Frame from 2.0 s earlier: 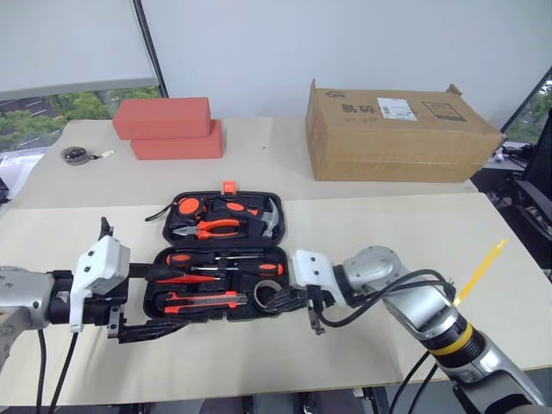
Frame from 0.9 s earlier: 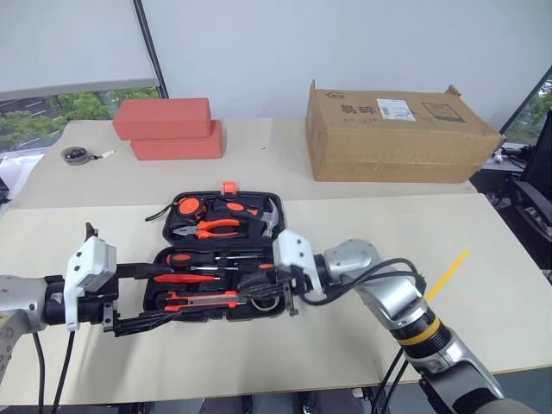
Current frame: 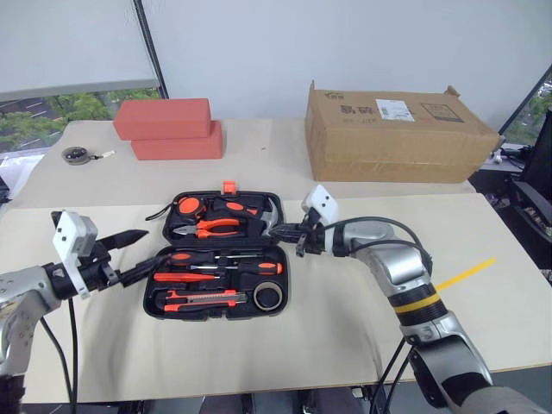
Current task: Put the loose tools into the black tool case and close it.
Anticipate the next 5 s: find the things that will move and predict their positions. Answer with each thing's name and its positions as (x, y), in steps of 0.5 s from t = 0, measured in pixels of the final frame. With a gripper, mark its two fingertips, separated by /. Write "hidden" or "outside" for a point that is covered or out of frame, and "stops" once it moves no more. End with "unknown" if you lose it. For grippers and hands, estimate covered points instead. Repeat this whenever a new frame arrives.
black tool case: (219, 256) (213, 258) (209, 259) (211, 260) (217, 265) (220, 263) (221, 263) (223, 260) (239, 231) (248, 220) (252, 224)
black tape roll: (267, 297) (262, 298) (259, 298) (263, 298) (276, 296) (279, 292) (279, 292) (281, 289) (294, 269) (297, 269) (301, 271)
left gripper: (148, 232)/(171, 255) (141, 225)/(167, 236) (138, 223)/(162, 231) (137, 223)/(162, 230) (140, 227)/(160, 234) (146, 246)/(152, 250) (156, 243)/(160, 245) (154, 236)/(157, 239) (170, 204)/(173, 208) (185, 190)/(188, 195) (186, 198)/(189, 203)
right gripper: (269, 229)/(269, 233) (273, 217)/(273, 221) (268, 219)/(268, 223) (264, 223)/(264, 227) (265, 219)/(265, 222) (268, 217)/(268, 220) (267, 216)/(267, 220) (269, 214)/(269, 218) (289, 192)/(289, 196) (307, 194)/(305, 198) (315, 200)/(313, 205)

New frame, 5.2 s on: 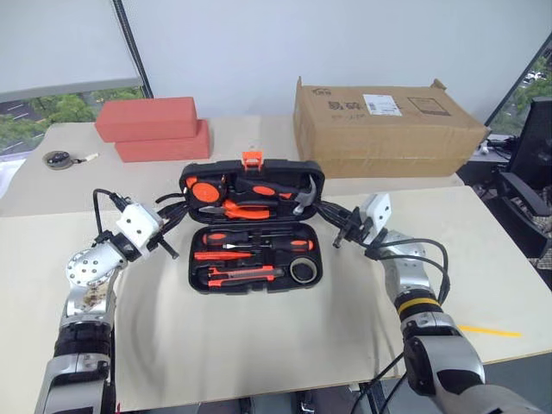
black tool case: (254, 227) (256, 242) (259, 252) (249, 236) (251, 231) stops
left gripper: (185, 203)/(189, 208) (175, 218)/(185, 228) (159, 212)/(183, 241) (215, 165)/(239, 193) (252, 193)/(270, 221) (255, 197)/(275, 225) (253, 195)/(273, 222) (250, 192)/(271, 219) stops
right gripper: (317, 202)/(315, 207) (326, 223)/(323, 232) (341, 261)/(337, 289) (306, 245)/(295, 267) (306, 239)/(289, 256) (288, 254)/(271, 268) (280, 249)/(268, 262) (273, 244)/(266, 255) (276, 245)/(271, 254) (282, 247)/(278, 254) (278, 244)/(274, 251)

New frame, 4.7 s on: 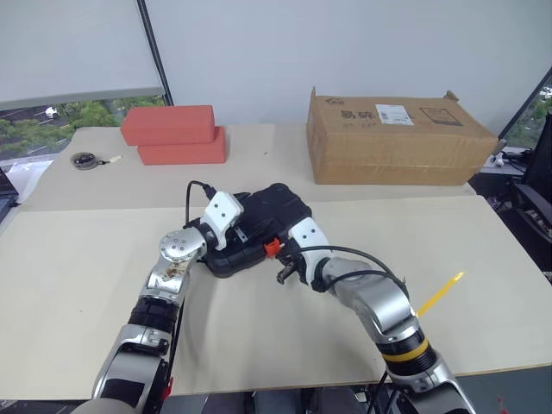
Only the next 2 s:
black tool case: (255, 229) (254, 229) (252, 227) (250, 226) (241, 230)
left gripper: (251, 193)/(272, 219) (248, 192)/(270, 217) (246, 191)/(269, 216) (245, 191)/(268, 216) (218, 200)/(242, 223)
right gripper: (279, 246)/(275, 253) (277, 242)/(273, 249) (275, 241)/(272, 247) (277, 239)/(273, 245) (302, 247)/(300, 250)

